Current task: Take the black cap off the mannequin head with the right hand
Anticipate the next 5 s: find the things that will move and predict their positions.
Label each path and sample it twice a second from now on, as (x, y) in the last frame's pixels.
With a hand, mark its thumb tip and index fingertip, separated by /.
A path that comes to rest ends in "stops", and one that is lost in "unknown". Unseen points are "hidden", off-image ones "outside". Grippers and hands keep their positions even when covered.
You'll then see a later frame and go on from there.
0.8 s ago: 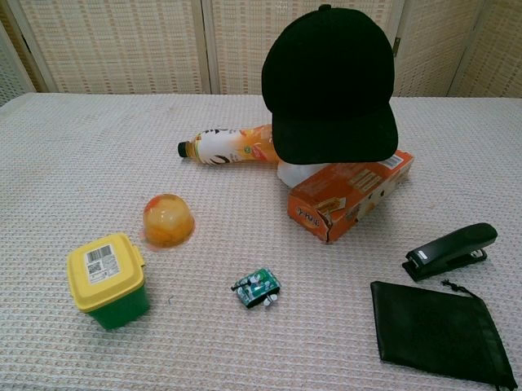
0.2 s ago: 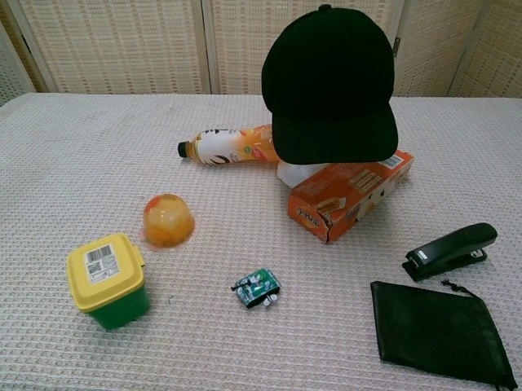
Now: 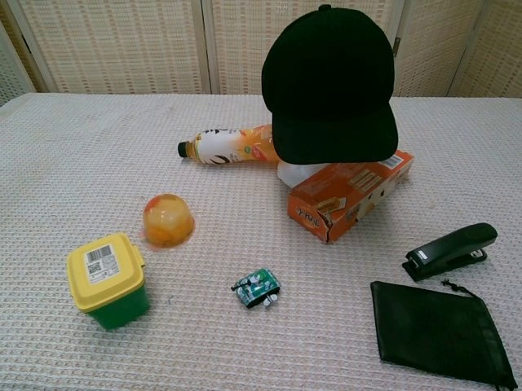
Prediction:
black baseball cap: (329, 86) (329, 86) (329, 86) (329, 86) (334, 80) (333, 49) (359, 34) (408, 26) (471, 75) (475, 132) (471, 151)
right robot hand: outside (484, 182)/(475, 131) (392, 178)/(387, 122) (361, 160)/(354, 119) (372, 139)/(359, 112) (396, 91)/(386, 63) (418, 34)/(408, 4) outside outside outside outside

